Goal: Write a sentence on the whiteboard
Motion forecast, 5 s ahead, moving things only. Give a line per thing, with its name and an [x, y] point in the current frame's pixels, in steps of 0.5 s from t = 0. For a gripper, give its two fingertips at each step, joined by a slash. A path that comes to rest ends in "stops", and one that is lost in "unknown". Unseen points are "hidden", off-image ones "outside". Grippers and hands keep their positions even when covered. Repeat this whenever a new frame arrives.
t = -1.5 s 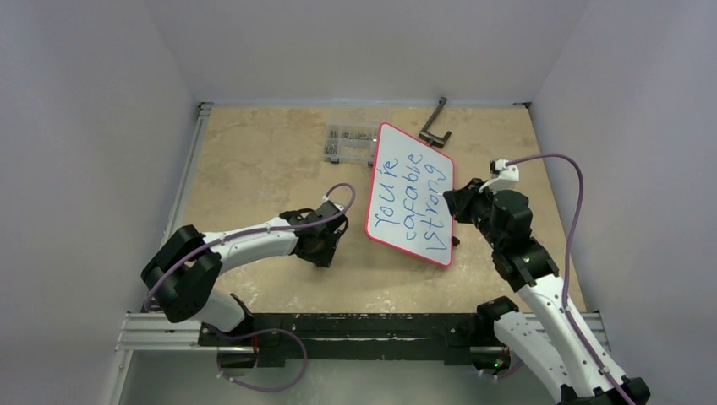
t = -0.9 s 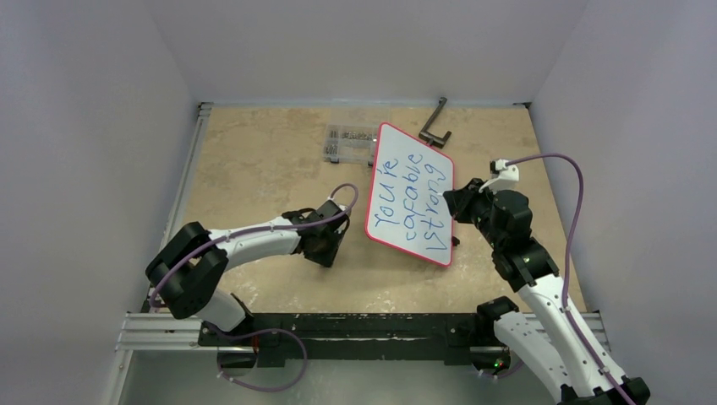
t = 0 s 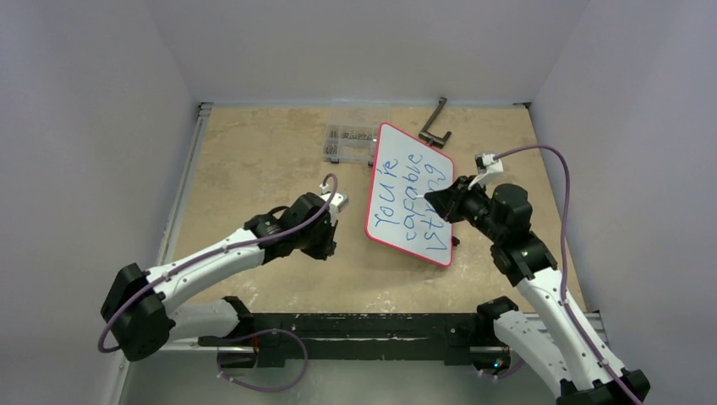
white marker pen: [435, 198] [414, 205] [394, 213] [381, 215] [375, 215] [368, 214] stops
robot's left gripper: [330, 250]/[332, 251] [334, 239]/[335, 241] [339, 223]/[340, 225] [335, 227]/[335, 229] stops
robot's right gripper: [428, 193]/[430, 193] [404, 196]/[405, 195] [383, 215]/[383, 213] [371, 215]/[372, 213] [360, 217]/[361, 215] stops

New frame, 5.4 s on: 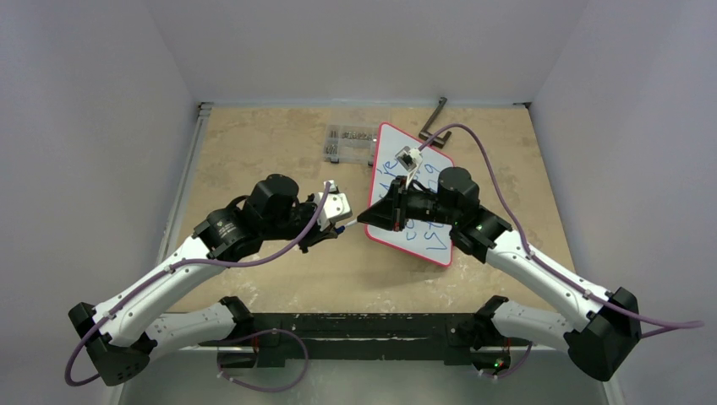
white marker pen: [366, 217] [366, 217] [366, 217] [366, 217] [366, 217] [365, 218] [364, 219] [361, 221] [357, 227] [352, 228] hidden
robot's right gripper: [358, 217]/[360, 215] [357, 217]/[358, 216] [356, 218]/[357, 217] [360, 215]/[361, 214] [359, 216]/[360, 215] [357, 217]/[359, 215] [359, 217]/[360, 215] [350, 224]/[351, 223] [341, 233]/[342, 232] [337, 234]/[338, 232] [328, 221]/[330, 220]

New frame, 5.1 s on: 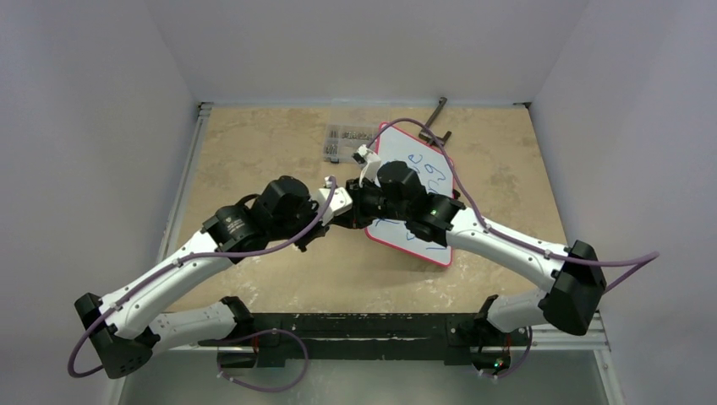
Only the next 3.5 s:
white marker pen: hidden hidden [371, 221] [414, 251] [429, 271] [428, 281] [427, 290] [427, 298]
blue marker cap: hidden hidden [352, 231] [395, 261] [412, 281] [410, 289] [407, 297] [406, 303]
robot's left gripper: [325, 229]/[326, 230] [331, 216]/[339, 232] [322, 204]/[338, 233] [320, 204]/[339, 231] [321, 216]/[341, 239] [322, 215]/[341, 238] [306, 203]/[335, 229] [258, 182]/[296, 199]
robot's right gripper: [326, 221]/[328, 221] [328, 223]/[330, 222] [360, 219]/[362, 218] [407, 258]/[410, 259] [415, 271]/[422, 272] [418, 266]/[442, 275] [415, 240]/[445, 249] [425, 194]/[460, 200]

